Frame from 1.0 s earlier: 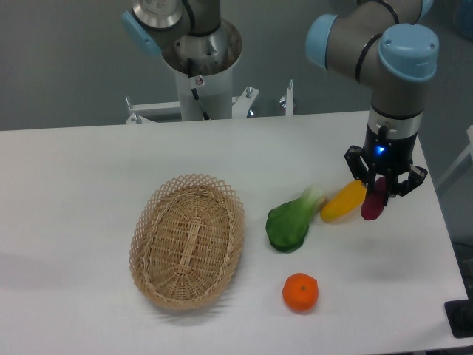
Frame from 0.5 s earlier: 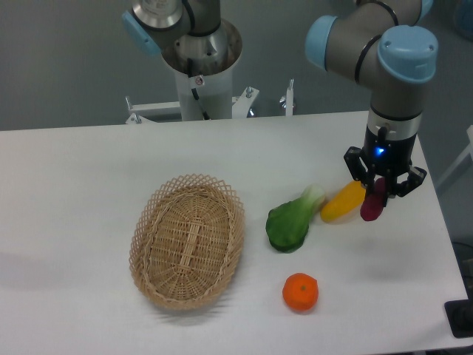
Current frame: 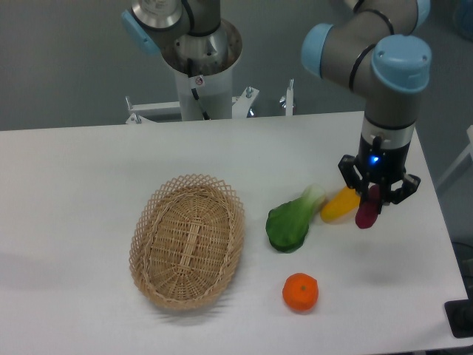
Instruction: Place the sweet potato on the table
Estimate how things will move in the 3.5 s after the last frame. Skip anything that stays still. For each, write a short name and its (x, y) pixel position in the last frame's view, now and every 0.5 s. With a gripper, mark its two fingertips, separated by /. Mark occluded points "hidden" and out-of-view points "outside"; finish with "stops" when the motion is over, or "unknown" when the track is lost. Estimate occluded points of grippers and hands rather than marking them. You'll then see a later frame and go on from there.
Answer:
purple sweet potato: (370, 206) (361, 245) (354, 271) (344, 267) (338, 262) stops
gripper: (379, 207)/(366, 202) (369, 247)/(356, 244) (363, 278)/(352, 273) (353, 265)/(343, 261) (344, 262)/(329, 255) (372, 265)/(332, 251) (399, 260)/(353, 247) (422, 206)/(379, 186)

